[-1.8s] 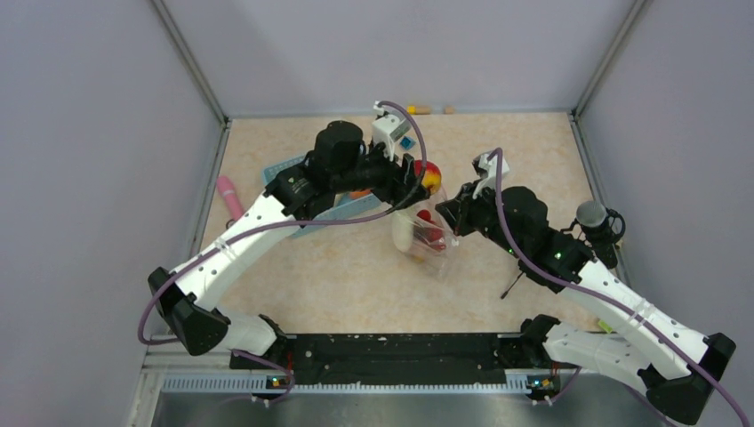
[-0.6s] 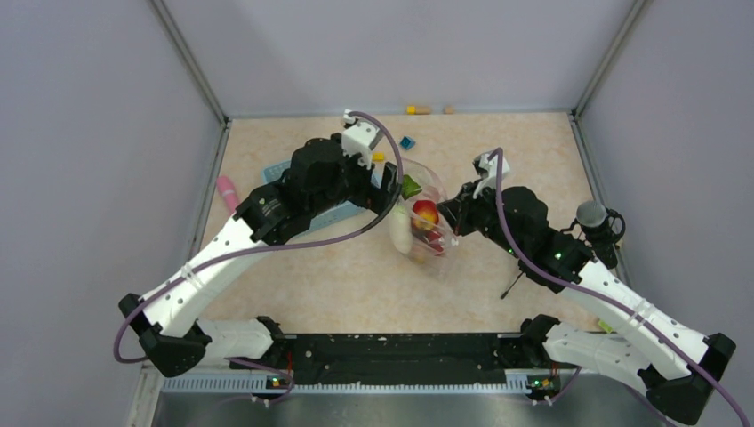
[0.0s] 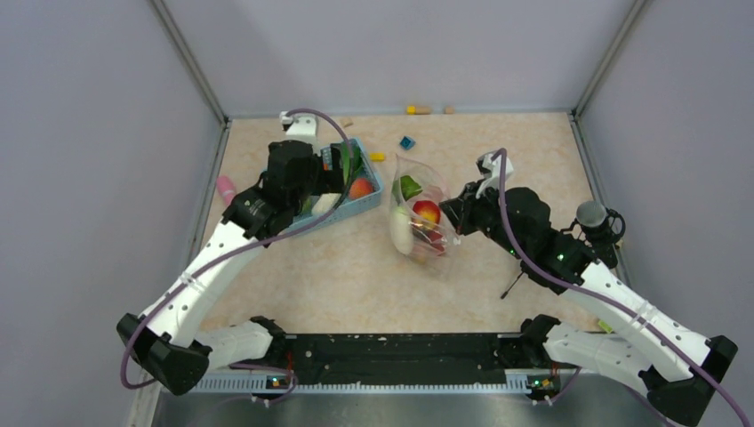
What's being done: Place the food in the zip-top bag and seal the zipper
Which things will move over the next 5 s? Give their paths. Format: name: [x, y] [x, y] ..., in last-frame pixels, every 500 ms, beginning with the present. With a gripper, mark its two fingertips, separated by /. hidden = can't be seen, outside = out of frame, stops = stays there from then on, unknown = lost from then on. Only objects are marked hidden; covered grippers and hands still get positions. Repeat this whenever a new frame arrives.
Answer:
small orange pumpkin: hidden [318, 178] [318, 178] [318, 179] [317, 180] [316, 180] [320, 166] [384, 150] [424, 181] [421, 194] [420, 231]
left gripper: [338, 189]/[335, 153] [304, 168]/[323, 159] [306, 156]/[324, 152] [308, 166]/[327, 162] [309, 174]/[326, 169] [307, 174]/[325, 171] [312, 161]/[326, 156] [390, 152]/[370, 135] [428, 185]/[412, 166] [424, 196]/[411, 176] [426, 203]/[412, 175]

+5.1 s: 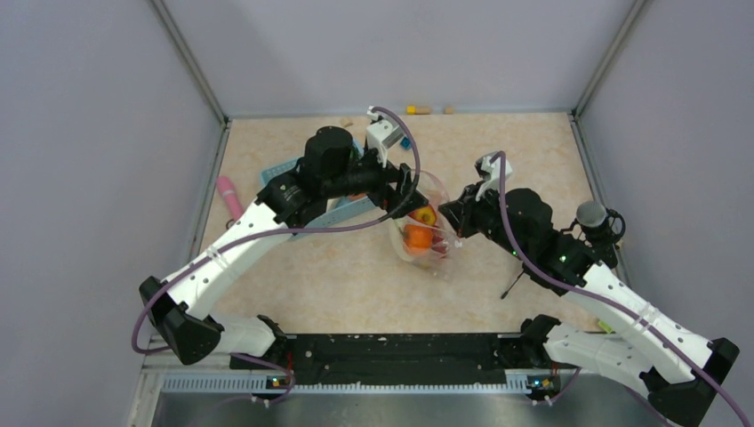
small orange pumpkin: [419, 236] [423, 243] [432, 250] [436, 252] stops
green and white bok choy: hidden hidden [336, 182] [336, 182] [336, 182] [336, 183] [333, 179] [328, 172] [324, 165] [331, 137] [381, 118]
left gripper: [426, 204]/[412, 175] [398, 204]/[388, 176] [362, 198]/[356, 169] [342, 190]/[344, 165] [340, 180]/[350, 164] [339, 171]/[356, 163] [336, 163]/[351, 155] [332, 154]/[342, 142] [329, 145]/[333, 129] [327, 120]/[318, 107] [379, 103]/[364, 97]

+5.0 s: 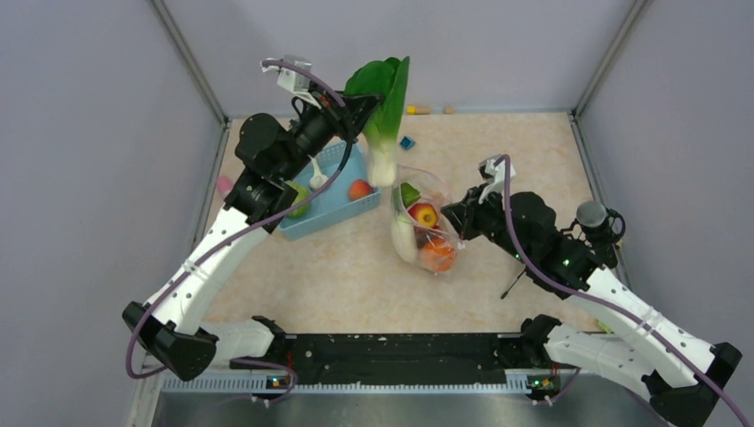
red-yellow apple: [423, 215] [423, 215] [426, 218] hidden hidden [448, 221] [449, 220] [450, 218] [451, 217] hidden hidden
small orange pumpkin: [437, 255] [436, 255] [438, 259] [443, 261] [453, 260] [458, 256] [461, 257] [463, 256] [465, 256] [455, 253] [450, 246]
green and white bok choy: [381, 118] [425, 138] [432, 176] [433, 196] [434, 209] [434, 214] [435, 215] [435, 215] [436, 215] [435, 208] [434, 202]
clear zip-top bag: [424, 221] [424, 221] [427, 224] [433, 226] [440, 227] [443, 224] [445, 224] [447, 224] [449, 224] [442, 218] [437, 211]
left gripper: [379, 103]/[364, 97] [425, 121]/[411, 114] [433, 160]/[419, 154] [433, 183]/[421, 176] [429, 203]/[421, 190] [414, 222]/[416, 192] [404, 222]/[410, 195] [411, 217]/[413, 200] [418, 213]/[416, 205] [420, 203]/[418, 196] [421, 196]/[418, 190]
right gripper: [442, 209]/[444, 213] [441, 209]/[443, 213] [443, 206]/[445, 210] [449, 199]/[452, 204] [454, 196]/[457, 201] [457, 195]/[459, 200] [458, 195]/[460, 200] [457, 195]/[459, 200] [456, 196]/[458, 200] [461, 190]/[452, 209] [459, 181]/[441, 201]

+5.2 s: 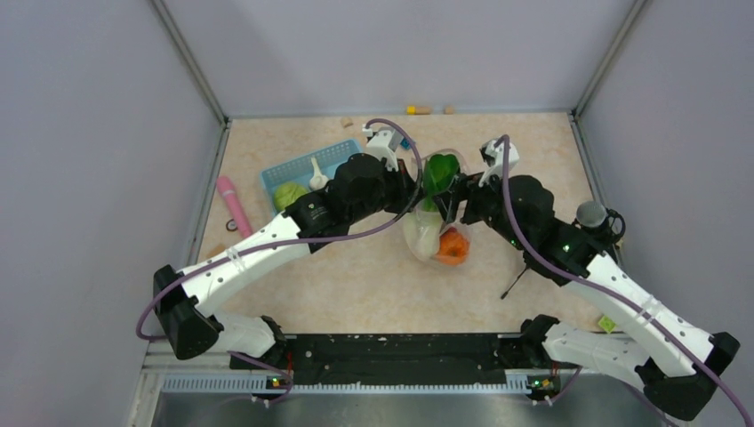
small orange pumpkin: [451, 245] [450, 244] [445, 240] [434, 257] [421, 270] [410, 259] [410, 258] [412, 255] [443, 247] stops
green and white bok choy: [435, 202] [430, 201] [425, 201] [429, 206] [423, 223] [414, 218] [413, 218] [413, 214] [439, 206] stops
clear zip-top bag: [437, 210] [434, 207] [428, 206] [422, 214] [417, 224] [411, 217] [411, 217] [416, 214] [438, 203] stops
white radish with green leaves: [415, 221] [414, 219] [408, 221] [402, 235] [395, 234] [387, 222] [385, 223] [390, 216] [420, 209] stops
left gripper: [421, 196]/[418, 190] [418, 195]/[415, 189] [412, 193]/[410, 188] [401, 194]/[399, 188] [397, 197]/[395, 191] [391, 195]/[390, 189] [391, 195]/[390, 189] [388, 191]/[387, 185] [413, 185]/[393, 159] [362, 152]/[337, 126] [352, 173]/[354, 155]
right gripper: [451, 179]/[437, 203] [437, 174]/[430, 203] [434, 172]/[431, 198] [429, 175]/[434, 197] [407, 188]/[417, 208] [433, 186]/[449, 214] [435, 187]/[446, 209] [457, 181]/[460, 201] [460, 178]/[463, 196] [455, 179]/[459, 194] [452, 180]/[456, 192]

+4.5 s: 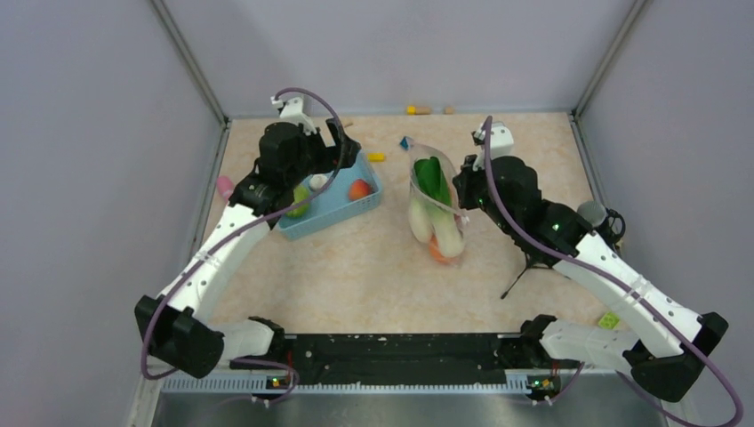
orange-pink peach: [359, 190] [359, 190] [358, 186] [355, 174] [352, 163] [407, 156] [433, 191] [449, 229] [456, 234] stops
left gripper: [358, 150]/[333, 124] [352, 175]/[355, 157] [348, 184]/[366, 172] [347, 174]/[364, 162] [345, 164]/[362, 152] [407, 161]/[403, 142] [435, 179]/[429, 151] [445, 194]/[441, 160] [383, 176]/[375, 139] [328, 169]/[335, 148] [317, 175]/[332, 169]

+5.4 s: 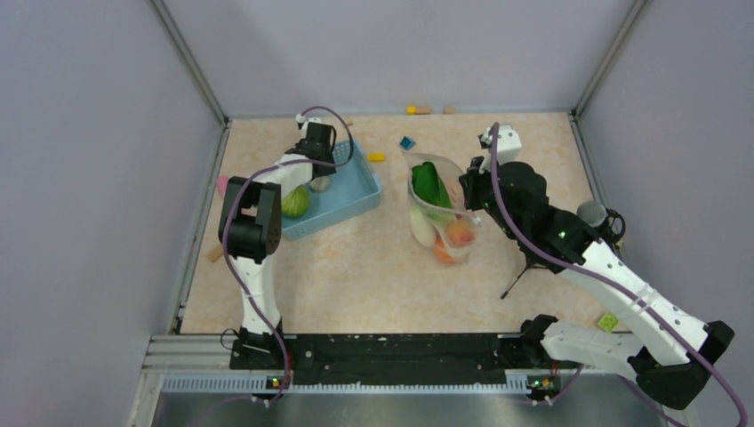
white garlic bulb: [319, 179] [319, 178] [324, 169] [358, 162] [413, 173] [443, 207] [449, 223] stops
white radish with green leaves: [421, 216] [421, 216] [421, 217] [423, 222] [425, 229] stops
left gripper: [316, 175]/[326, 172] [316, 173]/[323, 171] [320, 164]/[327, 161] [357, 155]/[360, 149] [418, 164]/[415, 156] [447, 193]/[439, 178] [413, 196]/[403, 172] [315, 185]/[330, 167] [283, 193]/[308, 175] [279, 198]/[304, 181] [284, 191]/[303, 176]

